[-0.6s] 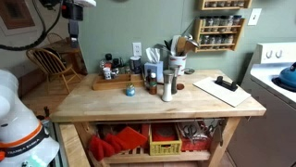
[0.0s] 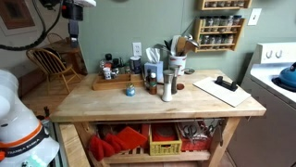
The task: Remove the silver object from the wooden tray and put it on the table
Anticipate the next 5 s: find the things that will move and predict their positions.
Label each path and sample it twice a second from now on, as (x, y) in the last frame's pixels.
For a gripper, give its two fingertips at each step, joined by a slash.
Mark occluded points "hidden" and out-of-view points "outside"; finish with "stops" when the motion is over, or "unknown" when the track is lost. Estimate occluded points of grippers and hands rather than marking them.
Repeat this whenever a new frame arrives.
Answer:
gripper: (75, 48)/(74, 48) (81, 44)/(79, 44) (101, 31)/(94, 31) (107, 25)/(98, 26) (109, 27)/(99, 28) (114, 40)/(105, 39) (120, 49)/(111, 47) (122, 54)/(114, 52) (123, 57)/(117, 54) (123, 59)/(121, 58) (123, 58)/(122, 57)

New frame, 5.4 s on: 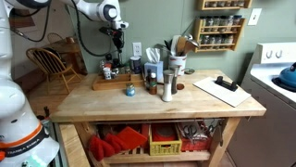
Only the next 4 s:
slim silver metal cylinder: (121, 61) (120, 54) (119, 51) (116, 60) (113, 70) (110, 79) (111, 80) stops
gripper: (121, 52)/(119, 52) (120, 46)/(119, 45) (119, 43)/(118, 42) (113, 53)/(112, 52) (110, 64)/(110, 63) (111, 71)/(111, 70) (111, 74)/(112, 73) (111, 75)/(113, 72) (110, 73)/(112, 67)

